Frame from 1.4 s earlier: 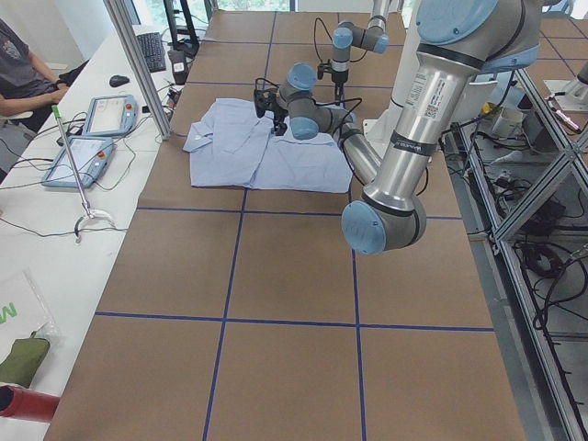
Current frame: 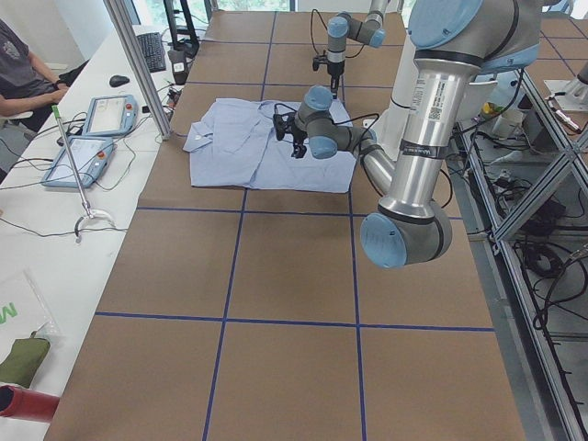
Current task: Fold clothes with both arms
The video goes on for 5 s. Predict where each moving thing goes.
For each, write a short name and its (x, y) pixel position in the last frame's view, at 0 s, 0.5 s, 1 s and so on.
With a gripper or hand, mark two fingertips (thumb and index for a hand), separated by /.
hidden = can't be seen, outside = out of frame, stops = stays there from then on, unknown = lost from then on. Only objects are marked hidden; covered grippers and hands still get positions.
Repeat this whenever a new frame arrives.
robot's left gripper: (292, 155)/(288, 133) (316, 180)/(311, 160) (328, 190)/(323, 173) (337, 193)/(333, 179) (342, 193)/(338, 180) (345, 193)/(341, 181) (345, 195)/(341, 184) (345, 194)/(342, 185) (344, 192)/(342, 186) stops

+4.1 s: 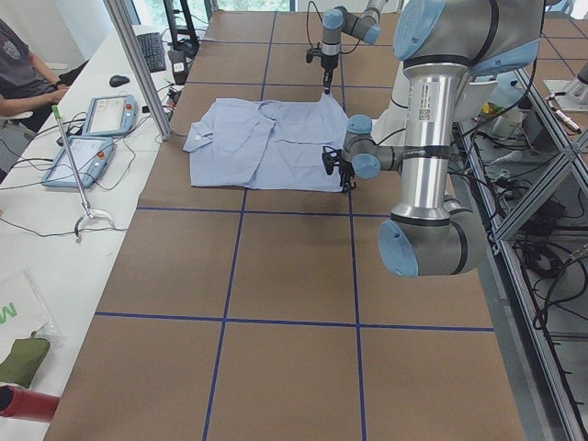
light blue shirt: (270, 145) (270, 145) (270, 145) (270, 144) (274, 142) (278, 140) (282, 138) (287, 139) (293, 140) (288, 141) (279, 142)
human hand on the left: (65, 90)/(70, 94) (65, 90)/(70, 94) (65, 90)/(70, 94) (65, 90)/(70, 94) (65, 90)/(70, 94) (65, 90)/(70, 94) (65, 90)/(70, 94) (65, 90)/(70, 94) (65, 90)/(70, 94) (59, 77)/(66, 81) (54, 66)/(62, 71)
robot's left gripper: (344, 192)/(342, 186) (344, 192)/(342, 187) (343, 188)/(343, 187) (343, 182)/(343, 182) (345, 179)/(345, 179) (346, 172)/(346, 172) (356, 165)/(356, 165) (379, 157)/(379, 157) (369, 156)/(369, 155) (332, 161)/(332, 161) (301, 159)/(301, 159)
robot's right gripper: (327, 93)/(328, 93) (327, 93)/(327, 93) (327, 93)/(327, 93) (327, 93)/(327, 93) (330, 92)/(330, 92) (334, 89)/(334, 89) (346, 80)/(346, 80) (361, 72)/(361, 72) (347, 78)/(347, 78) (323, 85)/(323, 85) (292, 86)/(292, 86)

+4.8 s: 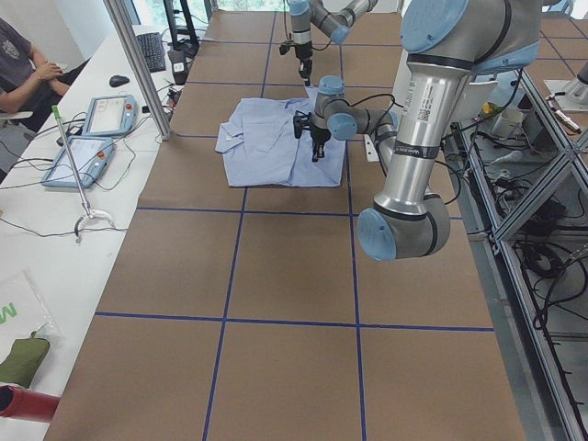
light blue shirt: (282, 142) (276, 142) (269, 142) (266, 141) stops
human hand on the left: (53, 64)/(62, 70) (55, 67)/(63, 73) (56, 70)/(64, 75) (55, 71)/(63, 76) (56, 74)/(63, 80) (61, 82)/(66, 87) (65, 90)/(69, 94) stops
robot's left gripper: (315, 161)/(315, 161) (288, 156)/(288, 156) (264, 152)/(264, 152) (245, 159)/(245, 159) (235, 162)/(235, 162) (232, 168)/(232, 168) (231, 167)/(232, 167) (231, 172)/(232, 157) (234, 166)/(236, 146) (236, 164)/(237, 144) (236, 161)/(238, 142)
robot's right gripper: (308, 85)/(308, 85) (275, 83)/(275, 83) (254, 78)/(254, 78) (242, 79)/(242, 79) (239, 82)/(239, 81) (239, 83)/(239, 83) (239, 84)/(241, 83) (236, 86)/(244, 80) (253, 88)/(261, 81) (278, 91)/(285, 84) (286, 101)/(291, 92)

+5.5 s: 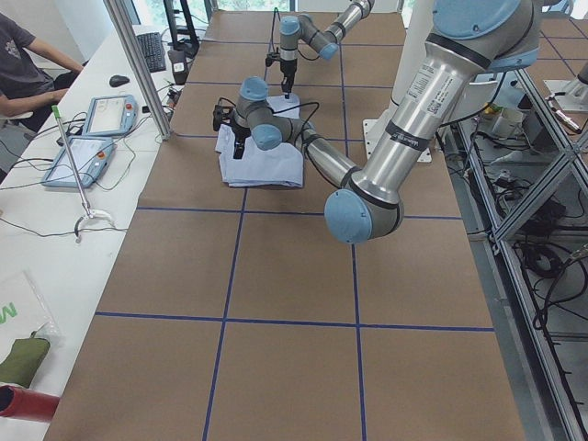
light blue shirt: (262, 141) (268, 136) (275, 131) (292, 127) (308, 123) (316, 120) stops
robot's left gripper: (236, 158)/(238, 138) (236, 158)/(238, 138) (236, 157)/(238, 137) (236, 155)/(238, 135) (237, 154)/(238, 134) (252, 154)/(255, 133) (296, 142)/(293, 122) (314, 155)/(304, 137) (324, 166)/(314, 150) (323, 169)/(315, 155) (321, 169)/(313, 155)
robot's right gripper: (287, 99)/(290, 95) (290, 95)/(290, 95) (315, 77)/(315, 77) (344, 72)/(344, 72) (369, 75)/(369, 75) (348, 77)/(350, 72) (315, 64)/(320, 61) (304, 63)/(309, 60) stops

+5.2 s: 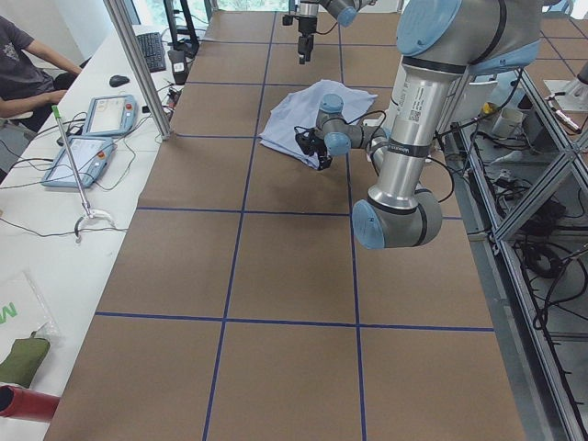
light blue shirt: (315, 120) (315, 120) (315, 120) (315, 120) (315, 120) (310, 122) (303, 125) (297, 128) (289, 129) (280, 131) (275, 133)
robot's left gripper: (320, 169)/(312, 156) (319, 169)/(312, 157) (318, 166)/(313, 157) (318, 166)/(313, 159) (316, 163)/(315, 162) (311, 160)/(311, 160) (280, 162)/(280, 162) (249, 156)/(249, 156) (224, 149)/(224, 149) (213, 143)/(213, 143) (212, 144)/(212, 144)

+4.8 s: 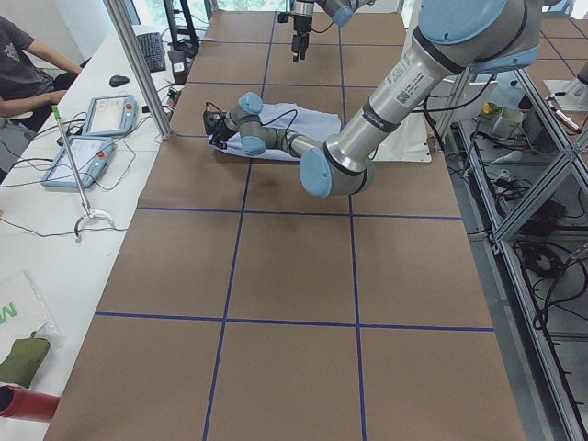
robot's left gripper: (212, 144)/(212, 144) (214, 152)/(212, 142) (223, 153)/(221, 132) (230, 146)/(229, 125) (264, 162)/(262, 141) (312, 162)/(306, 141) (331, 163)/(325, 144) (331, 160)/(326, 143) (330, 158)/(326, 145) stops
robot's right gripper: (296, 63)/(302, 60) (292, 66)/(298, 63) (285, 81)/(290, 76) (279, 95)/(284, 89) (291, 94)/(295, 88) (304, 87)/(308, 82) stops

